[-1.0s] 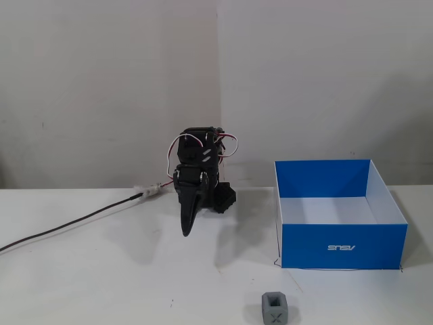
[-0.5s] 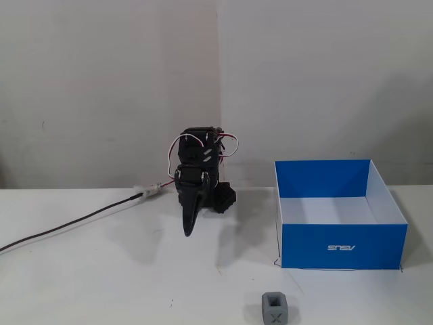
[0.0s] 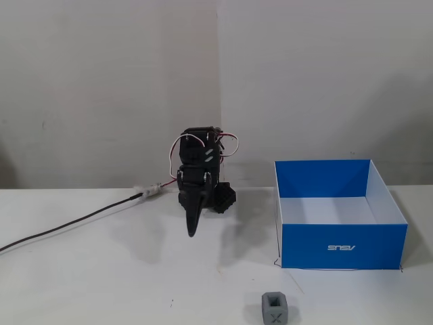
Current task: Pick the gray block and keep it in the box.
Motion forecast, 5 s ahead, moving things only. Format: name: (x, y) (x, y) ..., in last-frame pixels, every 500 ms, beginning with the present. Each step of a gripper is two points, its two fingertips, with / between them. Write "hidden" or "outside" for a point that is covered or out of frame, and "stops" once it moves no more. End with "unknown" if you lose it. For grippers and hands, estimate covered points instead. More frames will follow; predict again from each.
gray block: (275, 309) (275, 309) (275, 309) (275, 309) (274, 307) (268, 295) (255, 267) (287, 212) hidden hidden hidden
gripper: (198, 247)/(198, 247) (218, 230)/(218, 230) (235, 247)/(238, 253) (244, 261)/(256, 282) (253, 278)/(266, 305) (256, 281)/(262, 293) (244, 256)/(248, 265) (280, 199)/(291, 197) (287, 193)/(309, 184) (236, 203)/(236, 202) (209, 210)/(209, 210)

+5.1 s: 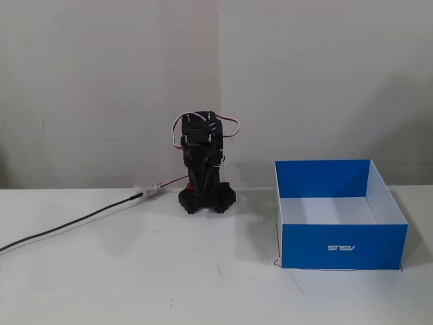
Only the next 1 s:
gripper: (205, 216)/(205, 216) (189, 244)/(189, 244) (189, 247)/(189, 247)

